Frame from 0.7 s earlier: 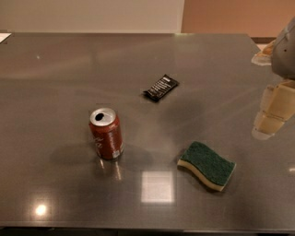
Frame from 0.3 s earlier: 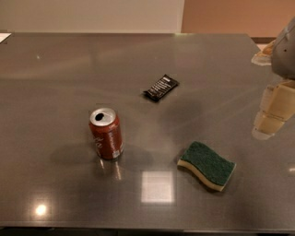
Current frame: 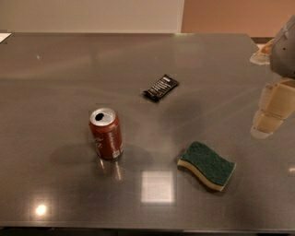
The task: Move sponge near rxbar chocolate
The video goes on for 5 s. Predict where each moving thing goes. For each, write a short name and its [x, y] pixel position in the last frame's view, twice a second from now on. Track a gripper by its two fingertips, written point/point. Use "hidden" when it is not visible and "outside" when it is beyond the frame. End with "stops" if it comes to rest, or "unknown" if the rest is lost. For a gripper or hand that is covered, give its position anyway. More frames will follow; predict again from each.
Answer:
green and yellow sponge: [207, 166] [207, 166] [207, 166] [207, 166] [207, 166] [207, 166] [207, 166] [207, 163] [204, 143] [195, 126] [184, 117]
robot gripper with tan fingers: [258, 136]/[252, 60] [248, 146]/[239, 72] [235, 164]/[227, 88] [220, 186]/[217, 107] [211, 198]/[211, 121] [206, 202]/[208, 131] [204, 201]/[207, 141] [205, 186]/[211, 150] [202, 161]/[207, 133] [194, 142]/[198, 117] [182, 131]/[187, 108]

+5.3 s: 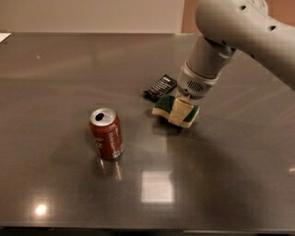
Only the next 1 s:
green and yellow sponge: [176, 111] [175, 105] [176, 103]
robot gripper with tan fingers: [175, 124]/[179, 102] [173, 118]/[178, 97] [173, 115]/[179, 95]

